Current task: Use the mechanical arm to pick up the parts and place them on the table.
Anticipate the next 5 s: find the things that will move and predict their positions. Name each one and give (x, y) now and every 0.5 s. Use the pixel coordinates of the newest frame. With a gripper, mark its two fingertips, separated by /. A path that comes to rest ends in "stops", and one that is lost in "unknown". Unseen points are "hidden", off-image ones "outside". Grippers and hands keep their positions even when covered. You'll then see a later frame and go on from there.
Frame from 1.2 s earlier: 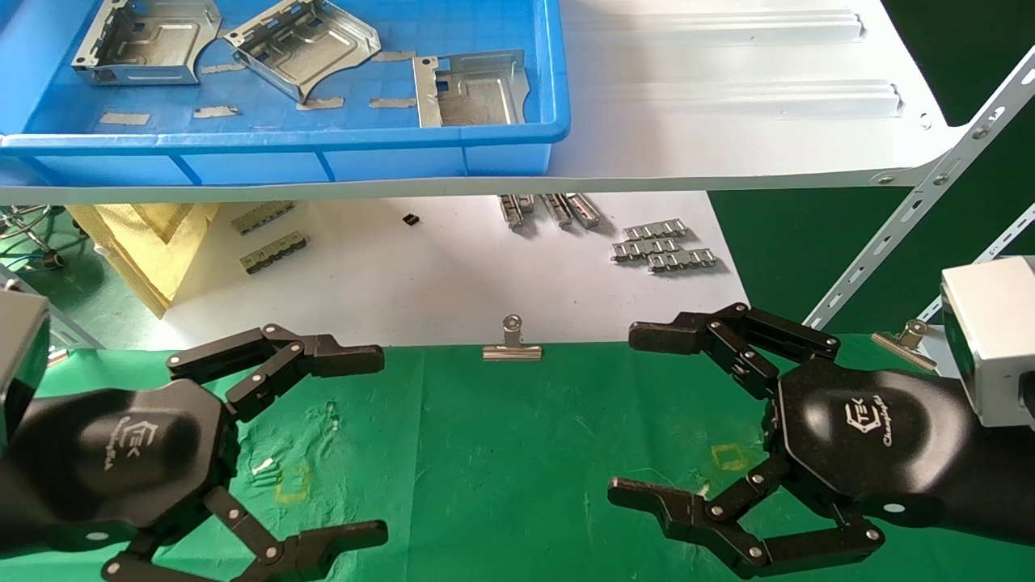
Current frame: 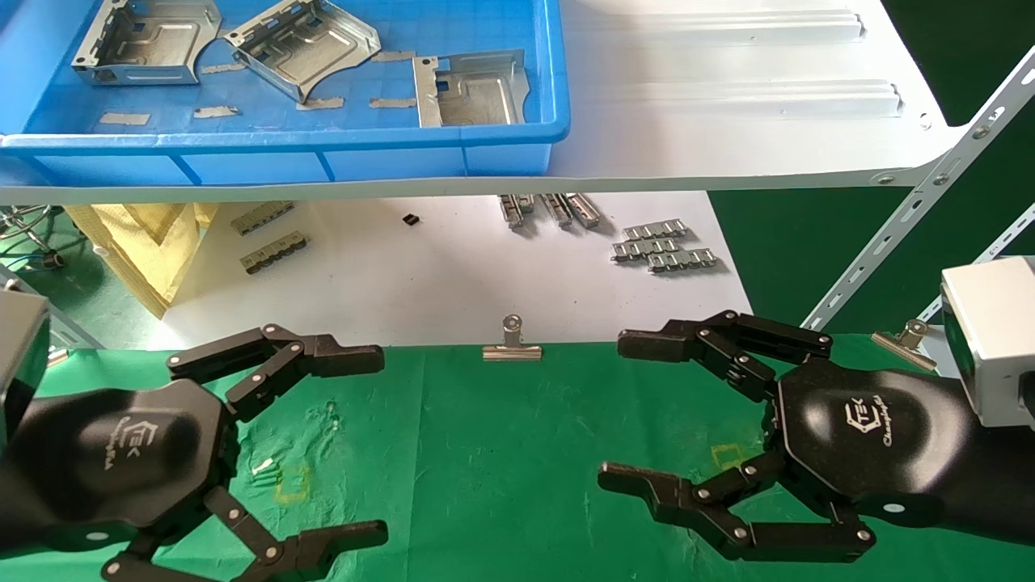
silver metal bracket: (304, 47) (304, 47) (304, 47) (304, 47) (304, 47) (304, 47) (304, 47) (310, 50) (340, 63) (370, 76) (340, 223)
robot's left gripper: (347, 544)/(353, 399) (347, 544)/(353, 399) (347, 544)/(353, 399) (358, 362)/(341, 251) (357, 40)/outside (314, 15)/outside (301, 37)/outside (294, 38)/(252, 12) outside (332, 3)/outside (313, 207)/(310, 191)
robot's right gripper: (564, 486)/(579, 349) (552, 459)/(564, 367) (547, 425)/(551, 393) (547, 412)/(549, 405) (547, 412)/(548, 405) (547, 412)/(548, 405) (547, 412)/(548, 405) (547, 416)/(549, 401) (548, 441)/(556, 380) (559, 475)/(573, 356) (568, 492)/(583, 346)

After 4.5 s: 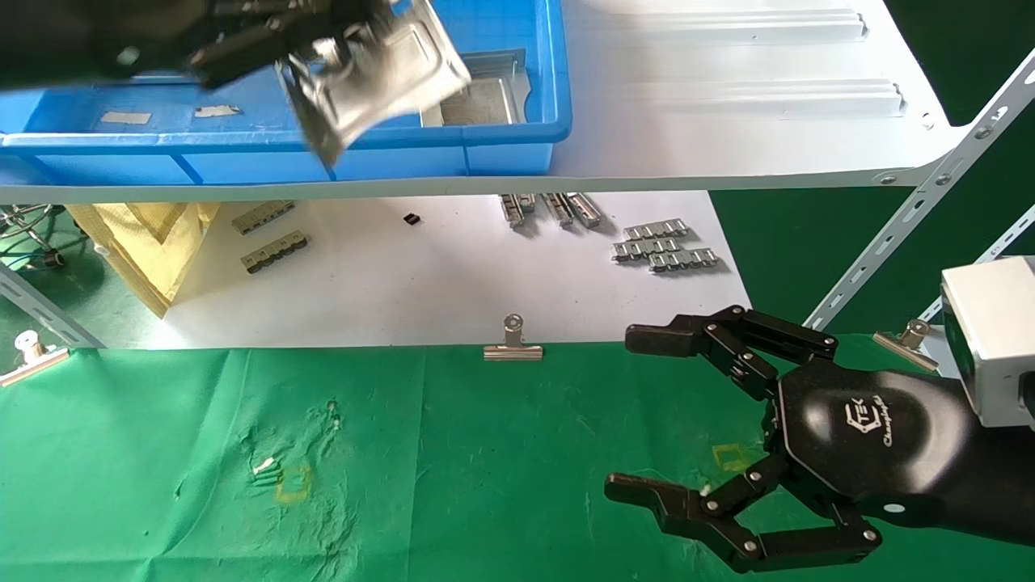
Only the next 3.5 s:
silver metal bracket: (370, 76) (340, 223) (310, 370) (287, 488) (293, 484) stops
robot's left gripper: (332, 3)/outside (313, 207)/(310, 191) (302, 442)/(305, 430) (290, 459)/(293, 447) (288, 425)/(288, 404) (283, 393)/(272, 349) (296, 402)/(279, 334) (317, 407)/(301, 326)
robot's right gripper: (559, 475)/(573, 356) (568, 492)/(583, 346) stops

